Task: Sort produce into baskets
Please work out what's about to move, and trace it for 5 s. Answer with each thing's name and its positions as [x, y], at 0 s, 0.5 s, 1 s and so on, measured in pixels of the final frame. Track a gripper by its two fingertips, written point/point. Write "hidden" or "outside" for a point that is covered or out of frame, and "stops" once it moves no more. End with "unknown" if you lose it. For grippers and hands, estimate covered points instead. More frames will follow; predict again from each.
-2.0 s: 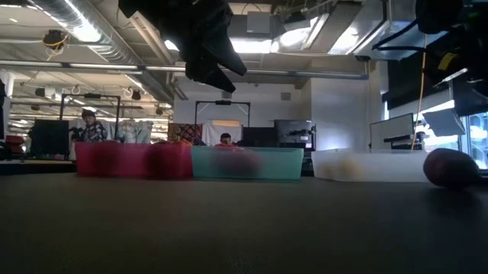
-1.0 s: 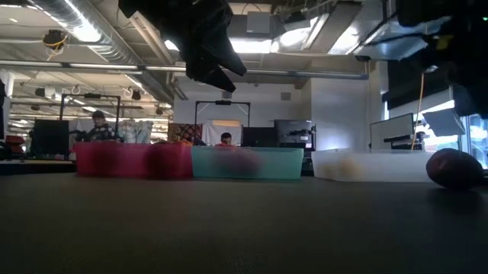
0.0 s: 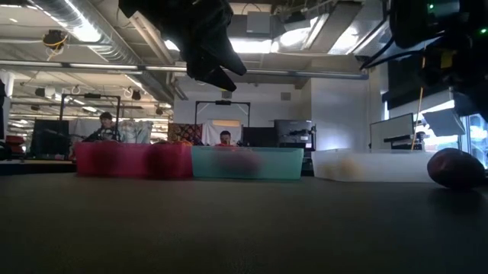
red bell pepper: hidden hidden hidden [485, 153] [458, 128] [382, 116] [353, 135] [324, 155] [327, 160] stops
dark purple potato: [457, 169] [457, 169] [457, 169] [455, 169] [447, 168] stops
left gripper: [245, 74]/[233, 91] [245, 74]/[233, 91] [245, 74]/[233, 91] [245, 74]/[233, 91] [246, 76]/[235, 93] [256, 90]/[245, 105] [280, 116]/[270, 125] [304, 142]/[294, 145] [298, 158]/[291, 156] [282, 144]/[276, 143] [264, 124]/[260, 123]
right gripper: outside outside outside outside outside [395, 121]/[380, 124] [367, 141]/[352, 140] [339, 161]/[324, 156] [330, 157]/[322, 155] [331, 157]/[322, 155] [335, 159]/[324, 156]

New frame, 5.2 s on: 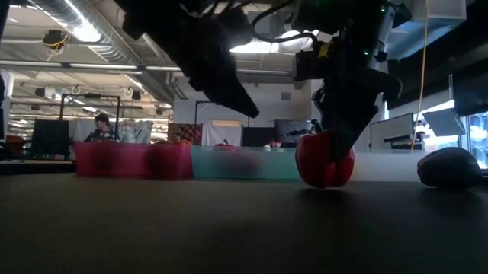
red bell pepper: [325, 160] [289, 118] [278, 121] [278, 141] [277, 152] [275, 157] [269, 158] [264, 161] stops
left gripper: [256, 116]/[253, 115] [229, 121]/[225, 121] [224, 122]/[220, 122] [224, 122]/[220, 122] [224, 122]/[220, 122] [224, 122]/[220, 122] [222, 125]/[218, 129] [213, 115]/[211, 129] [199, 79]/[204, 103] [149, 54]/[167, 65] [91, 35]/[126, 32]
right gripper: [337, 160]/[325, 156] [290, 117]/[291, 118] [278, 119]/[283, 121] [276, 140]/[284, 141] [279, 152]/[285, 151] [282, 156]/[284, 155] [282, 138]/[276, 137] [286, 113]/[272, 115] [298, 112]/[280, 116] [304, 119]/[286, 122] [298, 121]/[280, 121]

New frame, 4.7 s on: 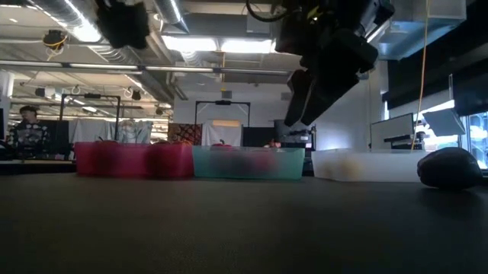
left gripper: [119, 47]/[143, 47] [73, 27]/[114, 21] outside outside outside outside outside outside outside outside outside
right gripper: [305, 125]/[287, 126] [293, 119]/[274, 118] [293, 119]/[274, 118] [294, 121]/[274, 117] [294, 122]/[274, 117] [291, 119]/[271, 115] [291, 119]/[271, 115] [290, 119]/[271, 115] [290, 119]/[270, 115] [292, 119]/[271, 115] [299, 124]/[276, 121]

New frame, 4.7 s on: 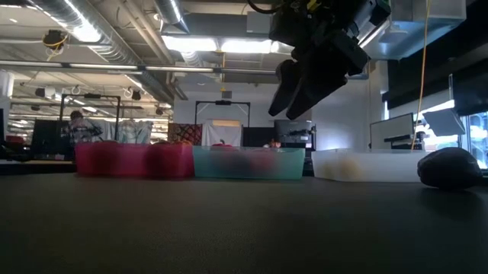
yellow-orange potato: hidden hidden hidden [138, 88] [208, 103] [242, 98] [266, 102] [291, 110] [315, 118] [337, 135] [355, 151]
left gripper: outside outside outside [123, 83]/[140, 84] [198, 104]/[208, 101] [235, 104]/[239, 100] [240, 102]/[240, 100] [239, 100]/[235, 102] [237, 98]/[230, 103] stops
right gripper: [293, 119]/[271, 116] [303, 127]/[279, 125] [314, 136]/[286, 134] [313, 138]/[288, 136] [268, 116]/[265, 115] [249, 92]/[253, 99] [265, 96]/[271, 103] [288, 107]/[294, 110] [311, 118]/[318, 118] [333, 135]/[340, 134] [350, 151]/[357, 149]

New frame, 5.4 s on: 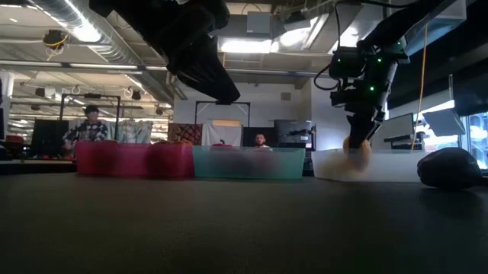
dark purple potato: [449, 168] [449, 168] [449, 168] [449, 168] [449, 168] [449, 168] [448, 168] [442, 169] [436, 169] [395, 162] [327, 156]
yellow-orange potato: [357, 153] [361, 167] stops
left gripper: [239, 97]/[230, 104] [239, 97]/[230, 104] [240, 97]/[230, 104] [240, 98]/[230, 105] [239, 98]/[229, 106] [239, 99]/[229, 107] [239, 99]/[229, 106] [240, 98]/[230, 106] [241, 97]/[231, 105] [249, 94]/[238, 103] [271, 101]/[258, 110]
right gripper: [351, 153]/[359, 151] [359, 139]/[352, 140] [386, 130]/[378, 129] [418, 125]/[408, 122] [464, 131]/[443, 126] [468, 130]/[447, 127] [479, 144]/[457, 139] [463, 155]/[445, 150] [447, 166]/[432, 161] [401, 162]/[391, 158] [337, 155]/[331, 152]

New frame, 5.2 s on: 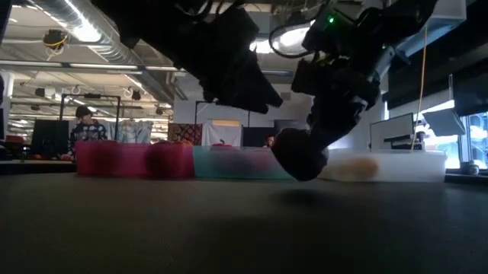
dark purple potato: [300, 154] [295, 159] [291, 164] [292, 166] [298, 167] [301, 166] [299, 165] [294, 166] stops
left gripper: [281, 104]/[266, 113] [277, 128]/[265, 134] [274, 152]/[264, 155] [275, 160]/[265, 163] [278, 160]/[267, 165] [271, 168]/[259, 170] [272, 158]/[259, 162] [287, 158]/[271, 160] [286, 174]/[268, 174] [285, 180]/[268, 178] [287, 182]/[270, 179]
right gripper: [311, 152]/[307, 149] [319, 151]/[310, 151] [327, 150]/[314, 152] [317, 148]/[305, 151] [302, 149]/[293, 151] [303, 139]/[291, 140] [319, 148]/[307, 145] [319, 159]/[310, 155] [313, 164]/[305, 159] [308, 167]/[302, 160] [302, 168]/[299, 160]

